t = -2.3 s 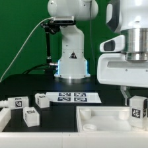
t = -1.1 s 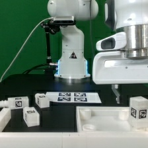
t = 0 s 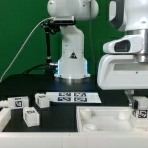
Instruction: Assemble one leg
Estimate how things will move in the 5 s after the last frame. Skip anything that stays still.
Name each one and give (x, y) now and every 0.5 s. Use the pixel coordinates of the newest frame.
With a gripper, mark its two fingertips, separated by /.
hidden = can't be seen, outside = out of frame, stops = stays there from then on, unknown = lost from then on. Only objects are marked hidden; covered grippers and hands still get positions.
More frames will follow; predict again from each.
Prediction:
white table leg with tags: (141, 113) (139, 113) (138, 114) (140, 114) (140, 114) (140, 114) (137, 114) (137, 114) (140, 115) stops
gripper: (137, 108)/outside (130, 107)/(142, 108) (130, 106)/(137, 109) (127, 105)/(145, 110) (122, 108)/outside (124, 108)/outside (132, 107)/(145, 108) (133, 107)/(143, 110) (139, 107)/(143, 111) (130, 107)/outside (126, 108)/outside

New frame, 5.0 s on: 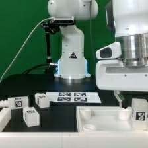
white table leg with tags: (140, 115) (139, 115) (138, 115) (139, 115) (140, 115) (140, 115) (139, 115) (139, 115) (140, 115) (138, 115) (137, 115)
gripper: (126, 108)/outside (133, 109)/(146, 110) (134, 108)/(142, 111) (137, 108)/(142, 112) (130, 107)/outside (125, 109)/outside (134, 108)/(147, 109) (132, 107)/(143, 110) (135, 106)/(139, 110) (137, 105)/(135, 110) (139, 100)/(138, 108)

